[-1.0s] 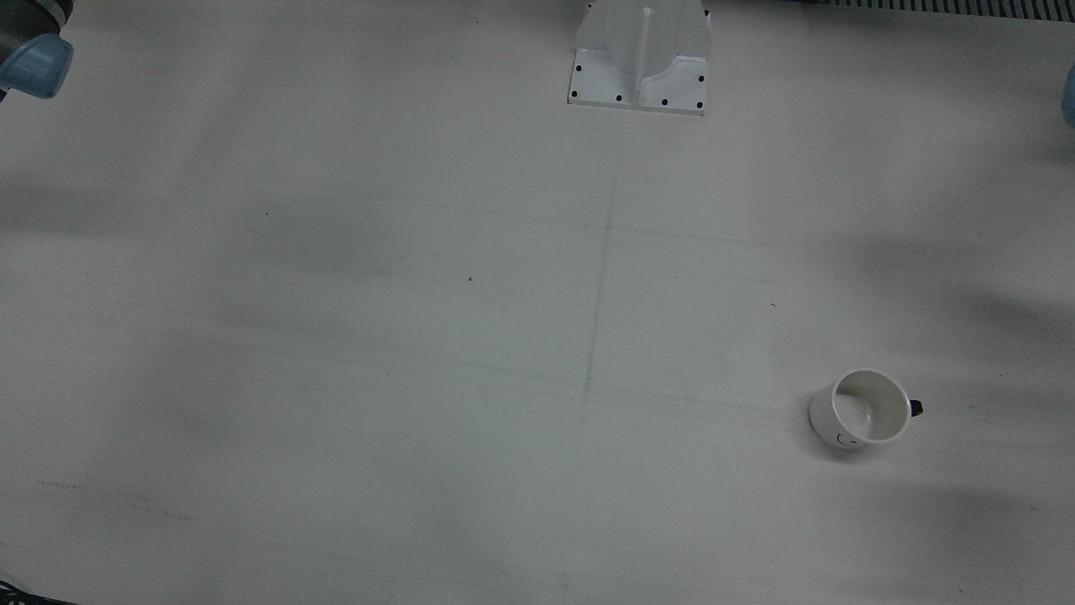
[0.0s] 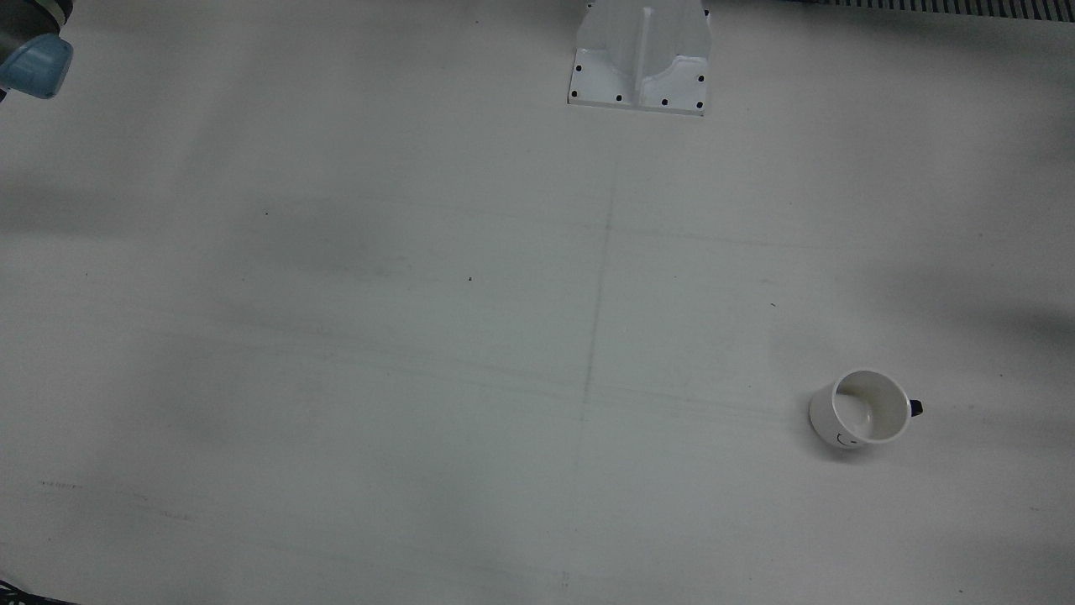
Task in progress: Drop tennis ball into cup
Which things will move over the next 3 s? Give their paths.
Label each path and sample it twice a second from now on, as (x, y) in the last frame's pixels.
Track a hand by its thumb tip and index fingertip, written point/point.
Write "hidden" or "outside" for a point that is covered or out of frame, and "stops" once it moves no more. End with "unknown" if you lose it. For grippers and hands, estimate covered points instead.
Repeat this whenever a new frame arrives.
yellow tennis ball: hidden hidden (1011, 392) (965, 380) (923, 391) (883, 406) (862, 413)
five-fingered robot hand: outside outside (956, 377)/(961, 407) (915, 366)/(919, 393) (903, 344)/(922, 435) (895, 321)/(931, 485) (890, 309)/(936, 511)

